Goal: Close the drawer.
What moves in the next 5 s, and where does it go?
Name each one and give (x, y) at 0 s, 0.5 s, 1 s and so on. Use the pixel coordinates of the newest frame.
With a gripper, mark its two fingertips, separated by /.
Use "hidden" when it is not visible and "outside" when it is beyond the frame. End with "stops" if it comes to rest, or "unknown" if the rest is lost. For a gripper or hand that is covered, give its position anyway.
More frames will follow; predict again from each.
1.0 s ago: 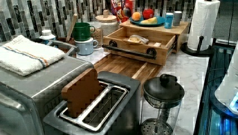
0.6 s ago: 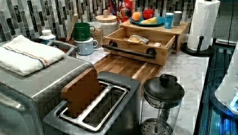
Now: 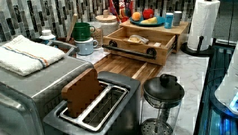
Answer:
wooden drawer with black handle: (139, 45) (139, 45) (139, 45) (139, 45) (139, 45) (139, 45) (139, 45) (141, 44) (144, 41) (147, 39) (149, 36)
black robot gripper: (117, 15)/(119, 14) (109, 16)/(111, 15) (111, 29)/(112, 29) (112, 41)/(113, 41) (108, 53)/(109, 53) (114, 60)/(116, 59) (116, 58)/(118, 57) (122, 54)/(123, 54) (126, 52)/(128, 51) (131, 48)/(132, 47) (134, 45)/(135, 44)

